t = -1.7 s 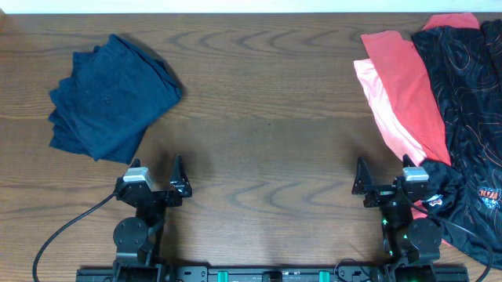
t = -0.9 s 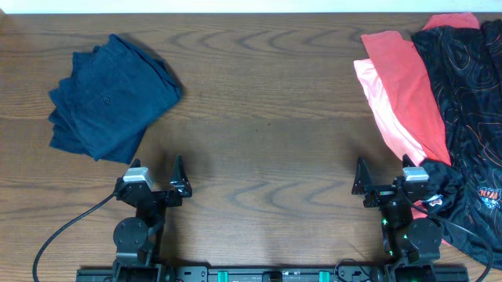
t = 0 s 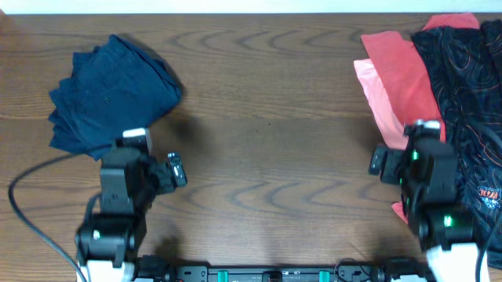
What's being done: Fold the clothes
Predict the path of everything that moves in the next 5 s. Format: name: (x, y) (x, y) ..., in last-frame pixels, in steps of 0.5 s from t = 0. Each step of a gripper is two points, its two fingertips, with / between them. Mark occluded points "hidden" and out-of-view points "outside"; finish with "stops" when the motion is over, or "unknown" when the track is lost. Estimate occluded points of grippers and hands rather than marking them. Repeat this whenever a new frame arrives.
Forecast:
black patterned jersey: (464, 135) (464, 135) (464, 135) (467, 126) (435, 122) (388, 132) (369, 141) (369, 141) (369, 141) (357, 141) (263, 121)
robot's left gripper: (136, 162)/(177, 154) (137, 156)/(178, 148) (137, 156)/(178, 148) (137, 156)/(178, 148) (137, 156)/(178, 148) (137, 156)/(178, 148) (149, 153)/(187, 142) (213, 175)/(245, 163) (260, 180)/(276, 175) (236, 155)/(237, 155) (137, 99)/(162, 84)
robot's right gripper: (378, 143)/(423, 148) (444, 150)/(477, 179) (450, 175)/(460, 186) (473, 159)/(473, 159) (359, 107)/(359, 107) (250, 121)/(250, 121) (307, 97)/(350, 96) (388, 119)/(433, 134) (390, 123)/(435, 139) (390, 127)/(435, 142) (394, 130)/(434, 144)

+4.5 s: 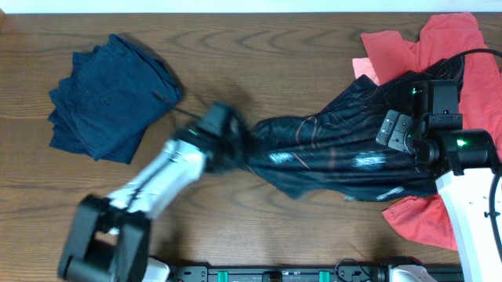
black patterned jersey: (357, 141) (263, 121) (255, 122) (255, 122) (254, 122) (244, 126) (244, 131) stops
coral red shirt: (444, 127) (444, 127) (444, 127) (444, 127) (444, 127) (444, 127) (444, 127) (446, 130) (453, 139) (463, 155) (463, 155)
light pink garment: (387, 118) (387, 118) (387, 118) (387, 118) (387, 118) (387, 118) (387, 118) (393, 122) (419, 136) (460, 157) (460, 157)
robot's left gripper: (236, 155)/(237, 155) (137, 99)/(162, 84) (200, 157)/(235, 145) (258, 181)/(291, 173) (278, 181)/(279, 181) (205, 195)/(206, 194) (142, 190)/(142, 189) stops
robot's right gripper: (390, 127)/(435, 142) (394, 130)/(434, 144) (387, 131)/(421, 141) (386, 134)/(421, 144) (386, 135)/(421, 146) (390, 139)/(416, 145) (381, 97)/(381, 97) (367, 95)/(367, 95) (460, 125)/(460, 125) (482, 125)/(490, 134) (384, 148)/(403, 162)

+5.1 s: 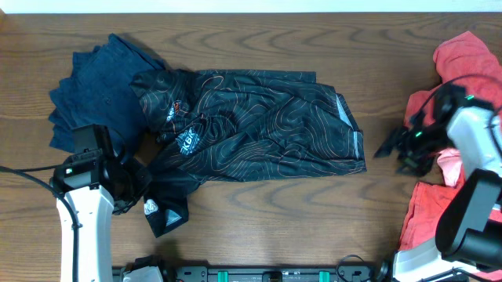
black patterned jersey: (245, 132) (245, 132) (245, 132) (245, 132) (243, 126) (250, 119) (276, 129) (290, 114) (300, 44) (312, 14) (341, 74)
robot's left gripper: (143, 190)/(144, 189) (143, 190)/(144, 189) (143, 190)/(144, 189) (143, 190)/(144, 189) (146, 185)/(147, 184) (125, 127)/(126, 127) (91, 97)/(92, 96) (147, 44)/(148, 44) outside (136, 2)/(137, 2) (192, 125)/(193, 125)
robot's right gripper: (373, 160)/(392, 174) (345, 166)/(361, 177) (354, 165)/(364, 173) (350, 162)/(356, 166) (364, 165)/(364, 165) (428, 113)/(428, 113) outside (465, 47)/(465, 47) outside outside (463, 127)/(463, 127)

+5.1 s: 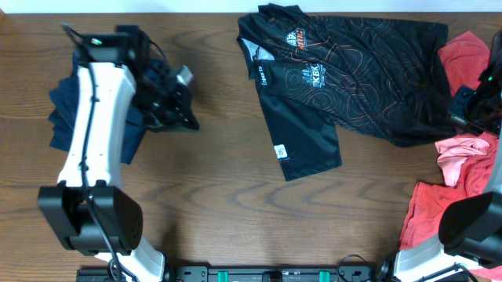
black patterned jersey: (345, 82) (345, 82) (345, 82) (344, 83) (342, 85) (323, 95) (308, 116) (297, 121) (292, 118) stops
robot's left gripper: (197, 130)/(198, 130) (243, 122)/(268, 122) (256, 118)/(281, 118) (279, 115)/(298, 116) (267, 122)/(268, 122) (210, 149)/(211, 149) (190, 180)/(191, 179) (179, 160)/(180, 160) (190, 120)/(191, 119) (180, 121)/(200, 115) (177, 153)/(197, 147)
robot's right gripper: (460, 132)/(460, 132) (461, 138)/(461, 138) (460, 139)/(460, 139) (461, 138)/(461, 138) (461, 137)/(461, 137) (449, 153)/(449, 153) (438, 182)/(438, 182) (440, 155)/(440, 155) (424, 122)/(424, 122) (402, 106)/(418, 115) (405, 154)/(415, 160)

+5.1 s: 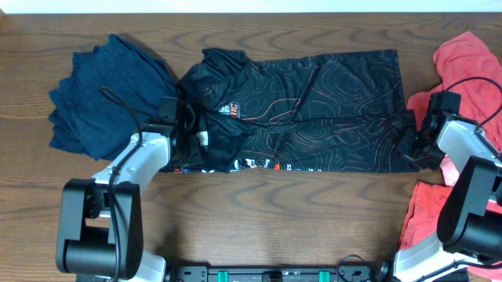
black patterned jersey: (292, 118) (292, 129) (292, 142) stops
robot's left gripper: (178, 163)/(197, 157) (178, 185)/(190, 182) (165, 152)/(200, 142) (181, 75)/(215, 72) (209, 84)/(226, 83) (214, 77)/(220, 76) (205, 75)/(228, 73) (210, 77)/(233, 75) (221, 81)/(222, 81) (222, 92)/(223, 92) (222, 94)/(223, 93)
robot's right gripper: (406, 156)/(413, 160) (421, 184)/(421, 184) (410, 156)/(427, 166) (395, 136)/(414, 144) (390, 136)/(405, 143) (391, 134)/(399, 137) (386, 74)/(406, 81) (384, 65)/(407, 73) (386, 65)/(407, 72) (382, 71)/(401, 78) (395, 75)/(401, 77)

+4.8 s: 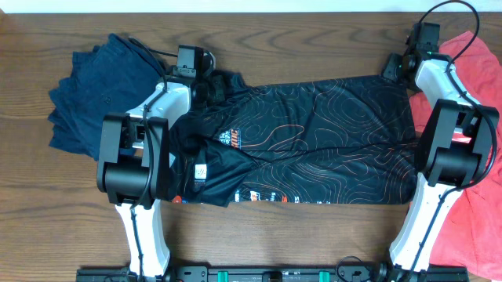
black patterned jersey: (292, 145) (292, 145) (289, 157) (288, 167) stops
robot's left gripper: (221, 94)/(223, 93) (222, 95)/(222, 94) (214, 113)/(215, 113) (204, 154)/(205, 154) (196, 171)/(207, 167) (206, 131)/(236, 127) (217, 136)/(225, 135) (236, 136)/(236, 136) (262, 158)/(283, 163) (223, 136)/(246, 137) (208, 130)/(231, 129)
robot's right gripper: (387, 71)/(406, 78) (396, 79)/(396, 79) (415, 100)/(415, 100) (427, 151)/(427, 151) (425, 168)/(431, 169) (416, 165)/(422, 167) (414, 166)/(419, 168) (415, 166)/(419, 168) (415, 166)/(423, 169) (408, 166)/(434, 174) (410, 174)/(411, 174)

